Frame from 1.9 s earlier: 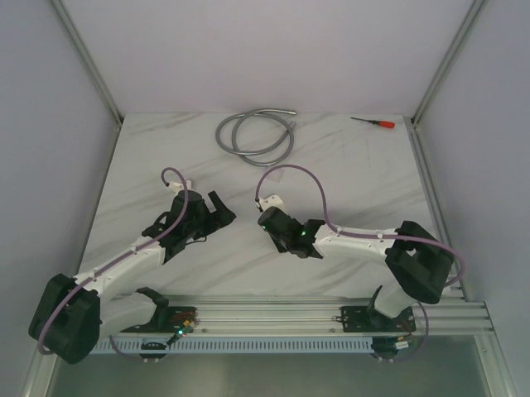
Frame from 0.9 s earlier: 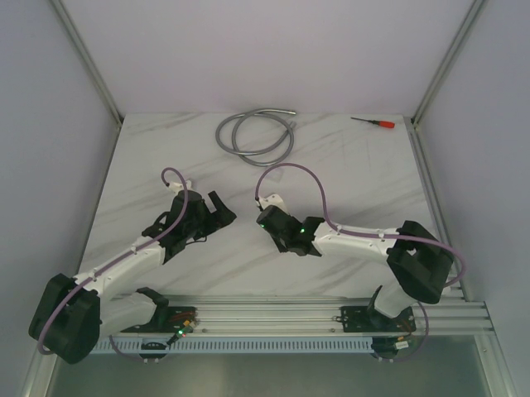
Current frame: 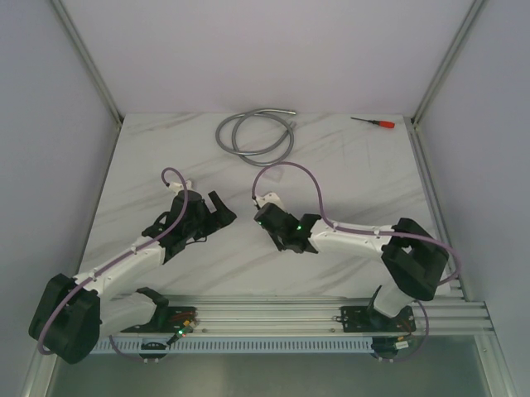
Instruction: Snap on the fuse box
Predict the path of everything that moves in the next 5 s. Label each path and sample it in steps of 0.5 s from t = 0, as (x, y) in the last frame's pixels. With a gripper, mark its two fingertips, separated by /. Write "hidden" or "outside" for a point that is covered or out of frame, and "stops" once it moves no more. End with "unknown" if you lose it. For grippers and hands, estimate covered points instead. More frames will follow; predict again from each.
right gripper: (266, 225)/(269, 223) (263, 220)/(267, 218) (260, 217)/(265, 215) (260, 215)/(267, 212) (262, 200)/(270, 196) (262, 176)/(274, 172) (253, 157)/(266, 153) (253, 160)/(266, 155) (256, 165)/(268, 160) (261, 172)/(272, 168) (263, 191)/(274, 186)

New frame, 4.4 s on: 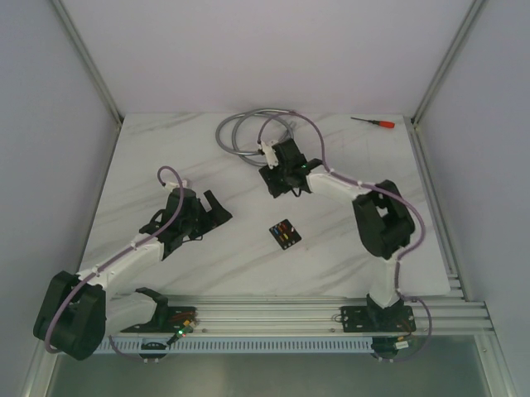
left gripper: (207, 192)/(197, 198) (207, 191)/(197, 198) (207, 190)/(197, 198) (208, 191)/(198, 198) (209, 192)/(199, 198) (222, 190)/(212, 197) (243, 191)/(233, 195) (258, 195)/(250, 197) (261, 196)/(253, 198) (261, 196)/(253, 198) (262, 192)/(257, 194)
right gripper: (261, 170)/(272, 165) (263, 188)/(273, 183) (265, 206)/(275, 202) (265, 211)/(276, 206) (265, 212)/(275, 207) (270, 207)/(281, 202) (278, 204)/(289, 201) (283, 210)/(294, 208) (282, 200)/(293, 199) (285, 210)/(294, 208) (288, 201)/(295, 200)

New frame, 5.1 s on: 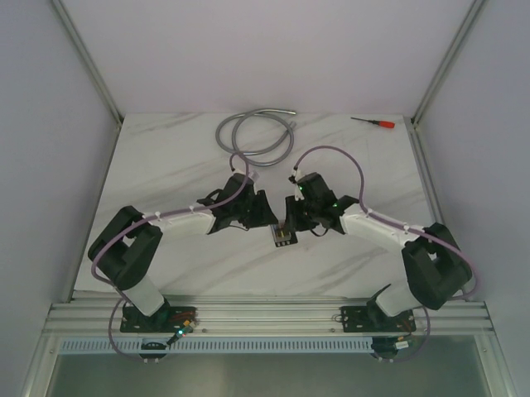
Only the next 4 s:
left gripper: (262, 191)/(258, 193) (260, 192)/(256, 193) (258, 193)/(255, 193) (253, 194)/(251, 195) (249, 199)/(247, 200) (215, 177)/(203, 183) (188, 183)/(157, 196) (173, 187)/(131, 200) (177, 187)/(135, 194)
right gripper: (288, 197)/(295, 197) (289, 196)/(295, 196) (290, 195)/(295, 195) (286, 196)/(290, 196) (278, 203)/(282, 202) (303, 205)/(318, 206) (336, 215)/(367, 220) (355, 216)/(397, 224) (354, 208)/(396, 214)

